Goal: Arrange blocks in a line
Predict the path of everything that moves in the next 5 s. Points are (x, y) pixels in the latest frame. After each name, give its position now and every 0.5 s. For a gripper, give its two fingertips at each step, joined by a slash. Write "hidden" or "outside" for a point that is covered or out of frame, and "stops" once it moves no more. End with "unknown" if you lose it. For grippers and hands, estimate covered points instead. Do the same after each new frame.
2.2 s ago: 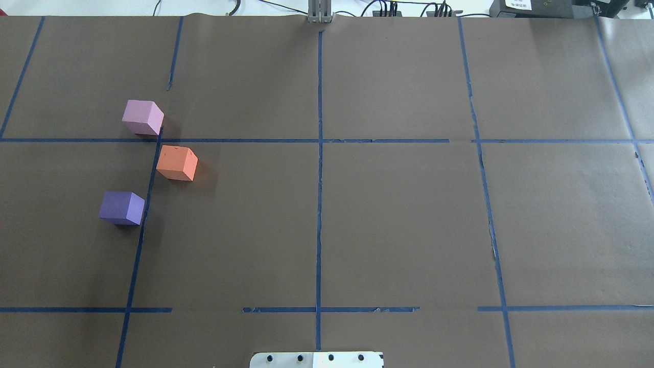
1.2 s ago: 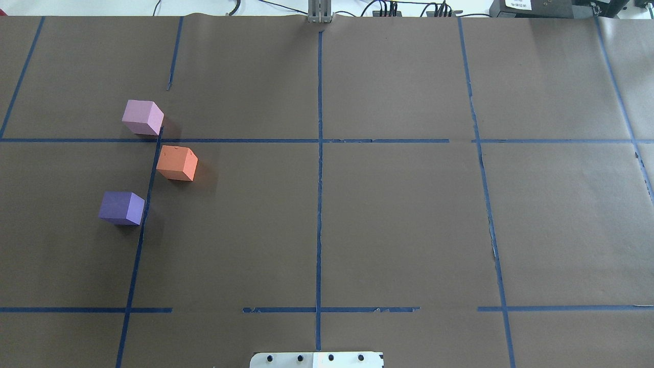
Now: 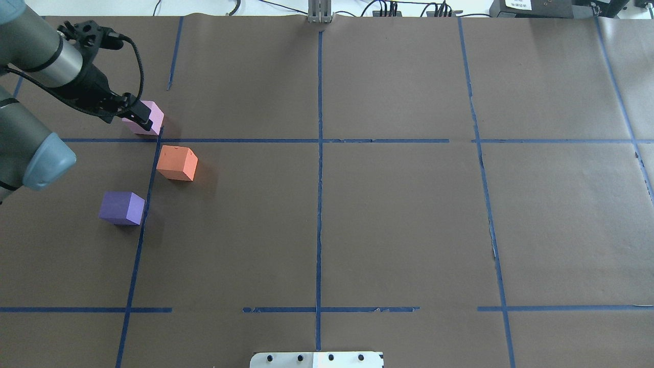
orange block: (177, 164) (177, 164) (177, 164) (177, 164) (177, 164) (177, 161) (164, 139) (96, 109) (85, 127) (99, 139) (114, 150)
robot's left gripper: (113, 120)/(148, 127) (148, 139)/(183, 142) (154, 151)/(190, 151) (157, 159)/(192, 159) (156, 159)/(192, 160) (166, 160)/(192, 161) (155, 135)/(178, 136) (76, 98)/(103, 103) (75, 122)/(100, 125) (98, 137)/(121, 139) (112, 151)/(134, 153)

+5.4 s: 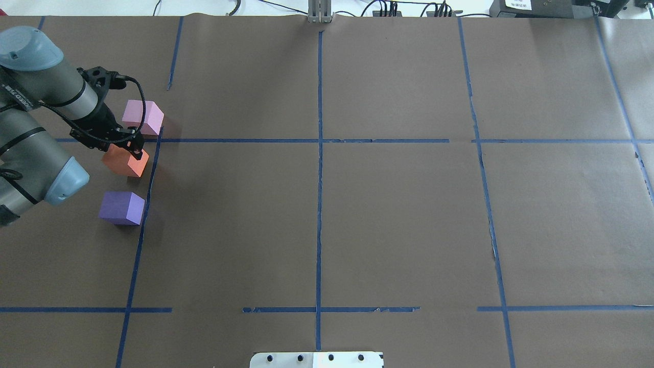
robot's left gripper: (116, 155)/(138, 157) (119, 157)/(141, 158) (120, 158)/(142, 160) (120, 158)/(144, 160) (113, 156)/(147, 158) (112, 150)/(147, 153) (95, 129)/(134, 130) (48, 94)/(91, 97) outside outside outside

